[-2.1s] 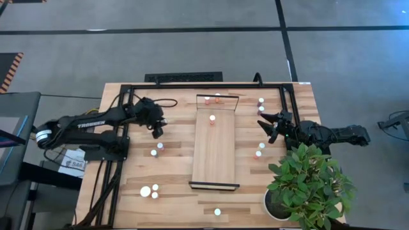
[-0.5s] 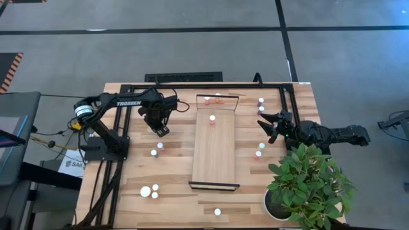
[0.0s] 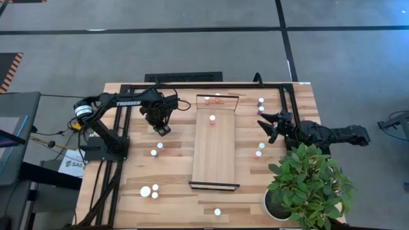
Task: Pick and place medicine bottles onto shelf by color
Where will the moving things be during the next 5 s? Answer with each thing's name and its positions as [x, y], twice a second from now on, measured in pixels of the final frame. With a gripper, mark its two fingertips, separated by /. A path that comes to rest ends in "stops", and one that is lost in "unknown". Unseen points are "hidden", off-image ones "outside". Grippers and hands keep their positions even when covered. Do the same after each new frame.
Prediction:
robot's left gripper: [155, 126]/[157, 130] [153, 122]/[158, 127] [151, 124]/[157, 128] [153, 122]/[159, 126] [154, 125]/[160, 129] [155, 127]/[158, 129] [160, 123]/[163, 125] [177, 117]/[179, 120] [196, 123]/[197, 127] [199, 120]/[199, 124] [201, 116]/[200, 120]

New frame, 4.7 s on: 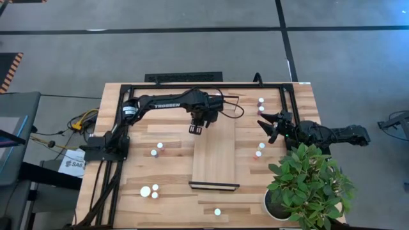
robot's left gripper: [200, 117]/[199, 121] [200, 114]/[199, 118] [198, 115]/[197, 119] [200, 114]/[199, 118] [200, 114]/[199, 118] [202, 112]/[200, 119] [204, 110]/[203, 117] [188, 118]/[190, 125] [161, 135]/[166, 141] [157, 138]/[163, 143] [157, 144]/[164, 148]

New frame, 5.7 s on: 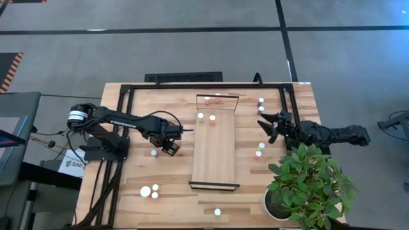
pink bottle with white cap: [161, 147] [161, 147] [161, 147] [170, 142] [181, 135] [192, 128] [197, 127] [200, 127] stops
robot's left gripper: [162, 145]/[166, 148] [162, 146]/[166, 149] [162, 146]/[166, 149] [166, 141]/[169, 143] [177, 129]/[180, 132] [193, 125]/[196, 129] [199, 125]/[201, 128] [199, 125]/[202, 128] [200, 124]/[202, 127] [201, 123]/[204, 127] [202, 117]/[207, 123]

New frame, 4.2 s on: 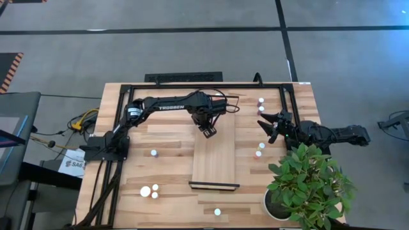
robot's left gripper: [200, 124]/[202, 127] [201, 122]/[205, 127] [202, 109]/[207, 116] [204, 87]/[210, 93] [201, 88]/[207, 91] [200, 94]/[206, 96] [204, 93]/[210, 93] [203, 96]/[210, 97] [203, 96]/[210, 96] [203, 98]/[210, 97] [202, 100]/[209, 100]

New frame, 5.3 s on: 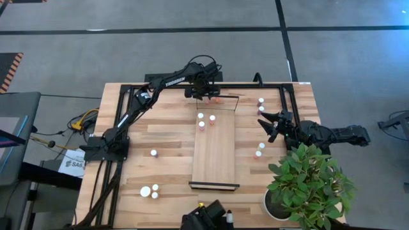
red bottle with white cap: [207, 100] [207, 100] [206, 99] [201, 96] [194, 91] [189, 84] [185, 82] [191, 95] [201, 116] [206, 128] hidden
robot's left gripper: [202, 100]/[209, 99] [202, 99]/[209, 98] [203, 98]/[206, 98] [199, 96]/[203, 96] [192, 94]/[196, 94] [187, 84]/[191, 84] [180, 80]/[185, 80] [190, 93]/[194, 94] [198, 113]/[202, 114] [204, 126]/[208, 128] [207, 135]/[210, 136]

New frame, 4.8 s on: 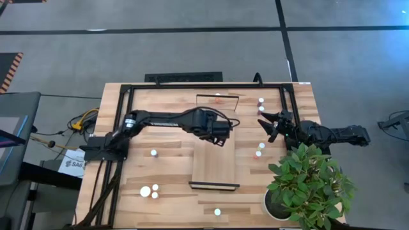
robot's left gripper: [206, 132]/[209, 134] [209, 133]/[212, 135] [210, 131]/[213, 133] [210, 127]/[213, 129] [209, 127]/[214, 130] [209, 125]/[215, 129] [199, 120]/[206, 124] [155, 135]/[164, 136] [148, 150]/[156, 148] [149, 154]/[161, 151] [149, 155]/[160, 152]

